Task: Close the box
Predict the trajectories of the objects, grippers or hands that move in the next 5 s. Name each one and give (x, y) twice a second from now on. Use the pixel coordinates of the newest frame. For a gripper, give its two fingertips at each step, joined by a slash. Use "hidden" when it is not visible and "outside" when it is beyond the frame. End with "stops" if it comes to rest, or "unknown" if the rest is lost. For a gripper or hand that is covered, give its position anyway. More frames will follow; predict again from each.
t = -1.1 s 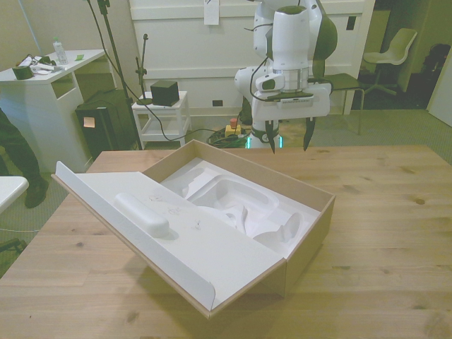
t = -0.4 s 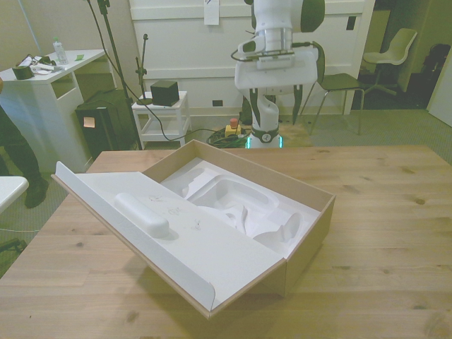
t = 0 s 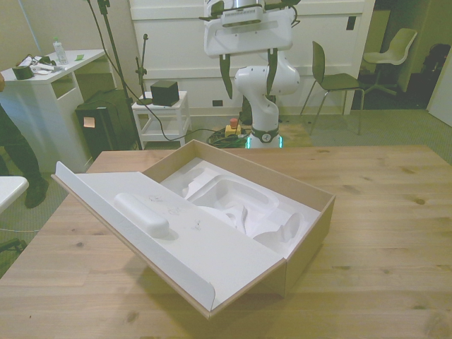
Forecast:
cardboard box lid: (172, 231) (172, 231) (172, 231) (172, 231) (172, 231) (172, 231) (172, 231) (172, 231) (178, 220) (205, 179) (215, 172)
gripper: (235, 98)/(269, 95) (192, 77)/(227, 74) (117, 55)/(150, 51) (56, 51)/(86, 47) (14, 59)/(41, 56) outside/(26, 108) (10, 158)/(38, 164) (24, 193)/(50, 201) (52, 207)/(77, 209) (138, 145)/(177, 126) (230, 147)/(281, 127)

